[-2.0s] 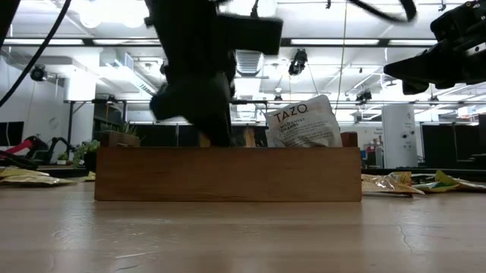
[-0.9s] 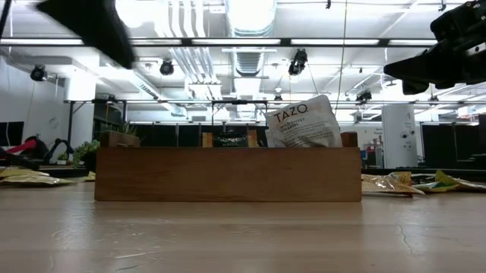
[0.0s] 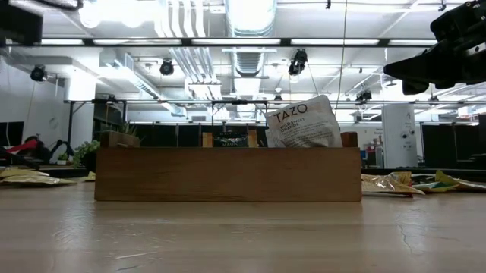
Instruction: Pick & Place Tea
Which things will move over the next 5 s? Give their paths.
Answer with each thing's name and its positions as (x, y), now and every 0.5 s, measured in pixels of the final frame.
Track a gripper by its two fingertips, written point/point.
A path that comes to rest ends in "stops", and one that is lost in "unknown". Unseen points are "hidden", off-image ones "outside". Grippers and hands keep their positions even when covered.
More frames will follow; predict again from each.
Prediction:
orange and red tea packet: hidden hidden hidden hidden (53, 102) (151, 82) (211, 95) (235, 111) (249, 127) (243, 132) (241, 148)
robot's left gripper: outside outside outside outside (76, 87)/(76, 87) (162, 77)/(161, 78) (217, 95)/(215, 96) (228, 115)/(227, 116) (239, 128)/(237, 129) (240, 132)/(232, 135) (248, 114)/(222, 127)

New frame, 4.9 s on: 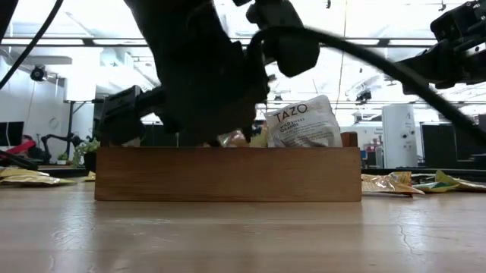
robot's left gripper: (246, 125)/(223, 135) (246, 40)/(228, 60) outside outside (167, 2)/outside outside outside outside (12, 4)/outside stops

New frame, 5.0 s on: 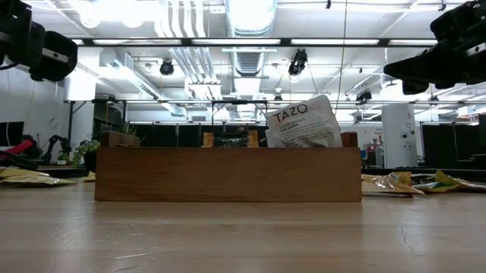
robot's right gripper: (384, 71)/(384, 71) outside outside outside (356, 54)/(356, 54) (347, 102)/(347, 102) (357, 155)/(353, 150) (353, 178)/(346, 167) (347, 183)/(342, 175) (340, 179)/(337, 174) (333, 175)/(333, 174)

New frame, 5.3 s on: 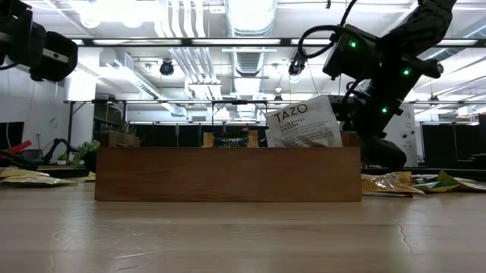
yellow tea packet: hidden hidden (298, 66) (265, 36) (226, 74) (219, 114) (223, 134) (233, 145) (234, 158) stops
robot's right gripper: (331, 172)/(331, 172) (311, 115)/(311, 115) (308, 38)/(308, 38) (278, 2)/(278, 3) (237, 35)/(237, 35) (231, 76)/(231, 76) (248, 107)/(248, 107) (263, 118)/(263, 118) (267, 108)/(263, 110) (331, 99)/(323, 105) (382, 130)/(374, 133)

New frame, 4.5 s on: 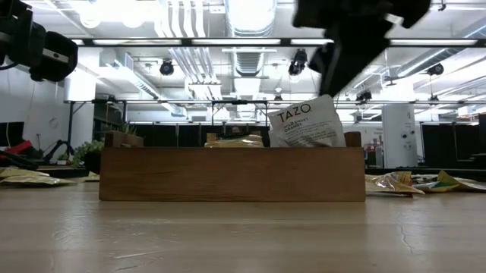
crinkled yellow tea packet: (390, 184) (390, 184) (390, 184) (391, 184) (381, 166) (327, 81) (278, 27) (262, 17) (255, 16) (249, 17) (246, 27)
robot's left gripper: (13, 7)/outside (13, 8)/outside (13, 8)/outside (13, 8)/outside (21, 3)/outside (108, 46)/(99, 30) (110, 15)/outside outside outside (226, 3)/outside outside
robot's right gripper: (331, 99)/(323, 105) (382, 130)/(374, 133) (403, 174)/(396, 175) (398, 176)/(395, 177) (396, 165)/(396, 166) (341, 76)/(341, 76) (293, 21)/(293, 21) (275, 17)/(275, 17) (276, 17)/(276, 17) (273, 13)/(273, 13) (273, 13)/(273, 13)

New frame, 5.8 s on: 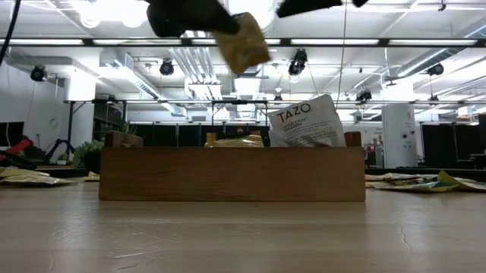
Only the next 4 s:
crinkled yellow tea packet: (240, 42) (230, 85) (243, 128) (242, 146) (233, 149) (234, 150) stops
robot's left gripper: (237, 17)/(237, 17) (229, 44)/(229, 44) (236, 116)/(236, 116) (248, 113)/(248, 113) (233, 119)/(233, 119) (242, 118)/(242, 118) (239, 119)/(241, 118) (228, 86)/(227, 80) (173, 41)/(170, 32)
robot's right gripper: (280, 17)/(282, 12) (316, 41)/(314, 39) (316, 42)/(314, 40) (316, 43)/(314, 41) (317, 43)/(314, 41) (317, 43)/(314, 41) (317, 43)/(314, 41) (317, 44)/(315, 41) (318, 45)/(311, 37)

